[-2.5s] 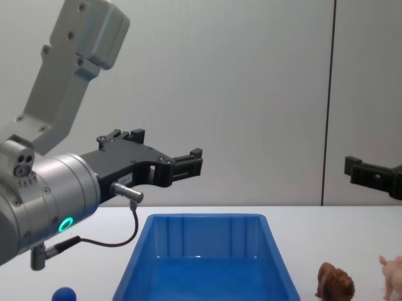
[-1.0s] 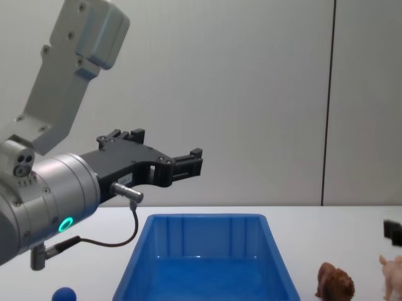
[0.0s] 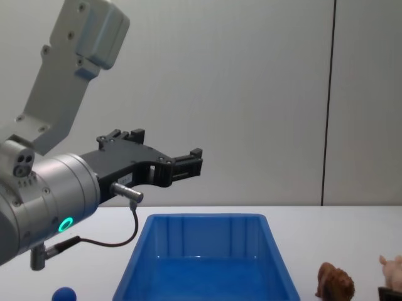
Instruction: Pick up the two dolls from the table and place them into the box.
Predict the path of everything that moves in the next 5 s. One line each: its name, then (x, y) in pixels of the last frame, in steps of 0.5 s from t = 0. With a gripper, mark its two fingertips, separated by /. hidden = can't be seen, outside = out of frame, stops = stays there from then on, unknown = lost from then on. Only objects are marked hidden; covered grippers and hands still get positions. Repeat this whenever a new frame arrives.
pink toy pig: (395, 278) (390, 263) (370, 218) (299, 218) (208, 266) (179, 288) (172, 293) stops
brown toy lion: (335, 285) (335, 285) (335, 285) (335, 285) (335, 285) (335, 285) (335, 285) (335, 285) (335, 285) (341, 281) (335, 254)
right gripper: (382, 295)/(401, 281) (390, 279)/(400, 269) (364, 230)/(381, 220) (300, 198)/(321, 190) (227, 188)/(257, 182) (237, 184)/(278, 178) (282, 195)/(327, 187) (314, 240)/(359, 227) (322, 278)/(364, 263) (334, 285)/(358, 274) (330, 255)/(353, 246)

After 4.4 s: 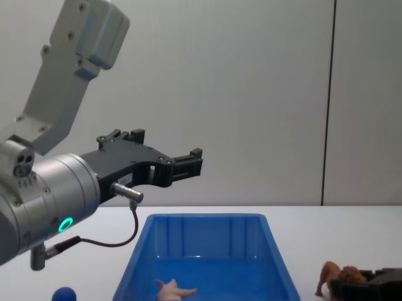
brown toy lion: (341, 283) (339, 263) (308, 195) (276, 233) (244, 271) (225, 294) stops
left gripper: (139, 137)/(197, 160) (139, 137)/(197, 160) (139, 137)/(197, 160) (139, 137)/(197, 160) (139, 137)/(197, 160) (138, 138)/(196, 161) (118, 150)/(177, 174) (72, 188)/(133, 214) (41, 237)/(102, 262) (37, 275)/(96, 300) (41, 300)/(84, 300)
right gripper: (334, 288)/(358, 277) (334, 264)/(357, 255) (304, 196)/(328, 187) (279, 190)/(309, 179) (254, 183)/(291, 172) (253, 178)/(293, 167) (280, 177)/(318, 165) (288, 176)/(327, 164) (291, 176)/(329, 164) stops

